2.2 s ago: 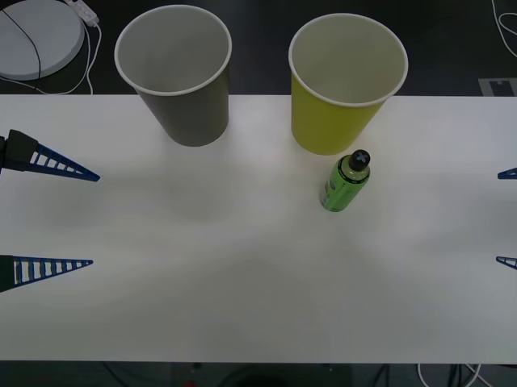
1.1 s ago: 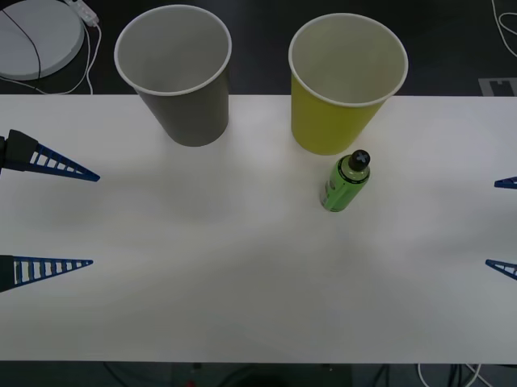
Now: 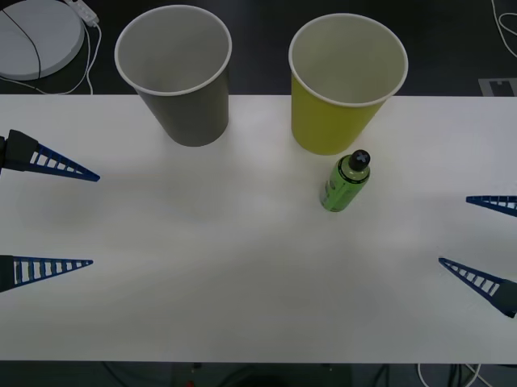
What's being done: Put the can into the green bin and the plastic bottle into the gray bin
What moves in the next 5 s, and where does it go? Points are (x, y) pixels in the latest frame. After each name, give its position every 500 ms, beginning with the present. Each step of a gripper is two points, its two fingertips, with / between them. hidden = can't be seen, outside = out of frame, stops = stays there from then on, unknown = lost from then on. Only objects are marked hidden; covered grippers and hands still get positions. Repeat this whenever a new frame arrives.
green plastic bottle with black cap: (345, 182) (345, 182) (345, 182) (345, 182) (345, 182) (345, 182) (345, 182) (345, 182) (345, 183) (348, 184) (358, 184)
robot's right gripper: (443, 259)/(468, 202) (420, 249)/(451, 200) (387, 246)/(422, 206) (373, 230)/(410, 194) (357, 215)/(394, 182) (344, 207)/(380, 175) (326, 198)/(362, 166) (316, 188)/(354, 157) (321, 183)/(347, 162) (330, 177)/(339, 169) (335, 176)/(343, 168)

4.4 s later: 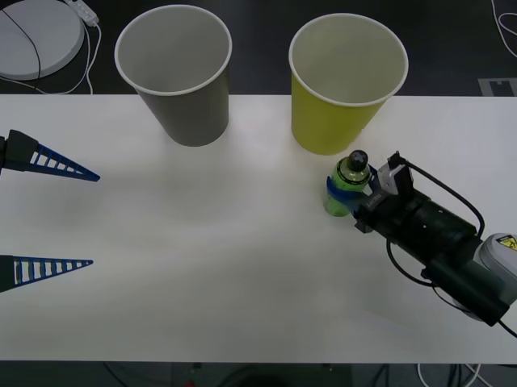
green plastic bottle with black cap: (347, 185) (356, 184) (365, 183) (378, 182) (387, 172) (394, 157) (401, 142) (399, 138) (391, 131) (372, 118) (343, 100)
robot's right gripper: (330, 176)/(339, 169) (333, 177)/(341, 170) (347, 174)/(356, 166) (359, 173)/(367, 164) (373, 163)/(381, 153) (375, 145)/(384, 135) (374, 134)/(383, 122) (371, 136)/(380, 123) (364, 129)/(373, 116) (343, 120)/(351, 108) (308, 101)/(316, 89)

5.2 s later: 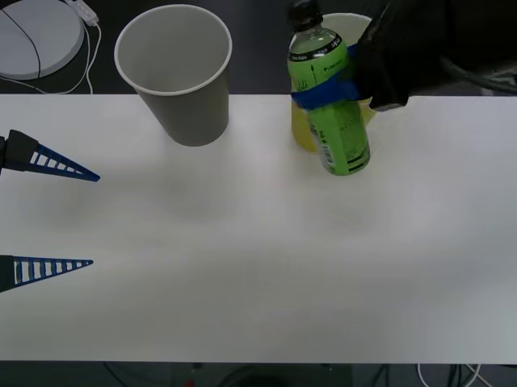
green plastic bottle with black cap: (329, 91) (291, 69) (262, 46) (234, 33) (206, 20) (180, 8) (176, 4) (173, 4) (170, 9) (178, 69) (180, 75)
robot's right gripper: (296, 92)/(304, 80) (260, 70)/(269, 60) (233, 46)/(243, 37) (202, 30)/(214, 22) (174, 16)/(187, 9) outside outside outside outside outside outside

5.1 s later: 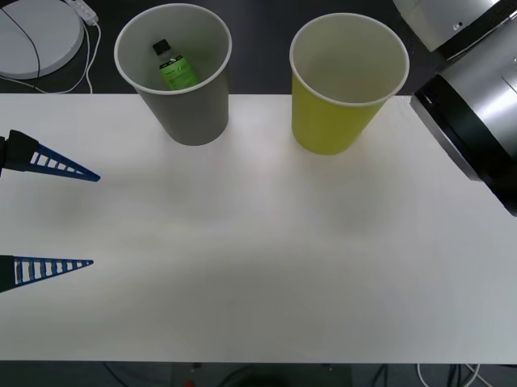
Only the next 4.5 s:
robot's right gripper: outside (163, 13)/outside (204, 43)/outside (257, 86)/(289, 35) (302, 131)/(325, 74) (354, 176)/(365, 110) (392, 214)/(395, 144) (423, 239)/(422, 168) (444, 266)/(436, 191) (448, 280)/(436, 202)

